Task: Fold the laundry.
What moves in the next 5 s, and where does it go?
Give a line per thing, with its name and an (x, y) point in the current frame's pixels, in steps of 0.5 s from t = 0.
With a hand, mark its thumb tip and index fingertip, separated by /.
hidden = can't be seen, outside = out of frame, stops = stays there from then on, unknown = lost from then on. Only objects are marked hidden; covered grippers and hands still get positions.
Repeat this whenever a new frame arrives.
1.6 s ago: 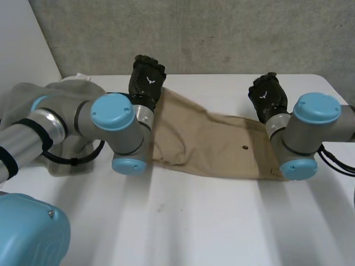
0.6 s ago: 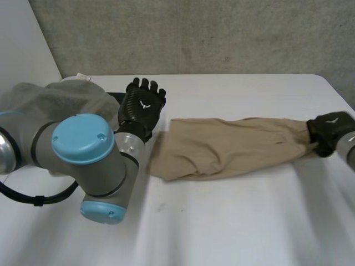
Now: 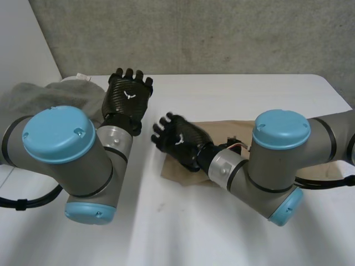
khaki shorts: (248, 154) (248, 154) (248, 154) (229, 149) (213, 147) (213, 155) (213, 157) (213, 158) (213, 158) (243, 146) (294, 126)
left robot hand: (137, 132)/(150, 80) (146, 135)/(159, 85) (155, 139)/(169, 90) (145, 144)/(159, 93) (143, 142)/(157, 89) (172, 128)/(188, 75) (188, 164)/(205, 123) (181, 150)/(206, 104) (183, 160)/(216, 105) (185, 164)/(221, 106) (185, 162)/(220, 104)
right robot hand: (180, 162)/(154, 139) (251, 171)/(233, 147) (322, 180)/(312, 155) (241, 179)/(232, 165) (189, 167)/(179, 153) (238, 131)/(225, 83) (236, 159)/(224, 122) (254, 144)/(243, 100) (244, 171)/(235, 130) outside outside

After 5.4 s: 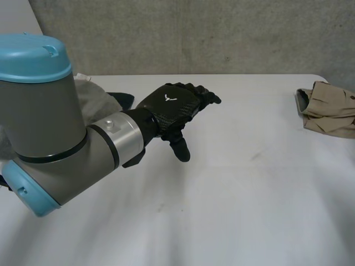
grey towel: (57, 124) (57, 124) (57, 124) (78, 115) (171, 175) (176, 182) (175, 175) (166, 139) (155, 121) (154, 116) (145, 123)
left robot hand: (185, 160)/(220, 101) (122, 132)/(147, 80) (58, 105)/(75, 59) (111, 98)/(120, 69) (196, 180)/(214, 116) (108, 147)/(124, 102) (84, 146)/(95, 120) (83, 65)/(89, 48) (98, 24)/(102, 9) outside outside
right robot hand: outside outside (252, 157)/(227, 109) (253, 171)/(229, 123) (265, 171)/(245, 121) (264, 206)/(235, 158) (265, 204)/(241, 156) (269, 116)/(253, 81) (268, 95)/(256, 41) (219, 157)/(199, 116) (198, 161)/(191, 139)

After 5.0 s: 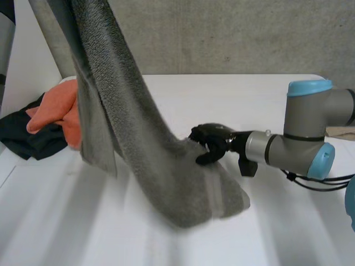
grey towel: (145, 123) (177, 84) (193, 120) (197, 138) (196, 139) (195, 141) (208, 156) (209, 156) (216, 156) (226, 157) (236, 157)
left robot hand: outside outside (103, 108)/(109, 90) (104, 130)/(111, 113) (101, 138)/(109, 122) (98, 146)/(107, 131) (87, 171)/(98, 151) (98, 143)/(105, 128) (104, 138)/(111, 119) (106, 148)/(115, 118) (108, 158)/(119, 117)
right robot hand: (198, 161)/(191, 139) (273, 60)/(266, 45) (277, 131)/(265, 112) (281, 154)/(268, 134) (288, 159)/(277, 142) (294, 165)/(285, 149) (334, 180)/(318, 164) (315, 150)/(303, 136) (318, 144)/(310, 130) (336, 152)/(331, 137) (354, 160)/(353, 144)

